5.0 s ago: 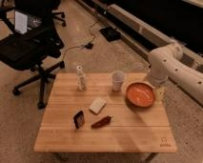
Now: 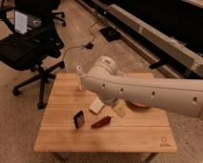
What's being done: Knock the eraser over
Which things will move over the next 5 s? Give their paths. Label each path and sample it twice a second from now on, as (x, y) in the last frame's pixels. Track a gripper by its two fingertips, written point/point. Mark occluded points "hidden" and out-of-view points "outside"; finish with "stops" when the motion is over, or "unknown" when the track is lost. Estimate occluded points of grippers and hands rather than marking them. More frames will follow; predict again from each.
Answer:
robot's right gripper: (120, 115)/(101, 99) (118, 118)/(99, 102) (116, 119)/(97, 104) (113, 119)/(94, 105) (111, 120)/(92, 106) (110, 120)/(91, 106) (108, 121)/(89, 107) (106, 122)/(88, 108) (105, 123)/(87, 109) (104, 123)/(85, 109) (103, 124)/(85, 110)

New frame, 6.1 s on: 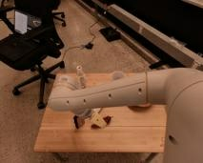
robot's right gripper: (102, 125)/(84, 111) (102, 125)/(85, 113) (103, 126)/(85, 116) (104, 127)/(86, 118) (104, 127)/(87, 117) (105, 126)/(87, 117) (105, 126)/(87, 116) (104, 125)/(86, 116) (104, 125)/(86, 116) (102, 128)/(84, 120) (99, 130)/(82, 123)

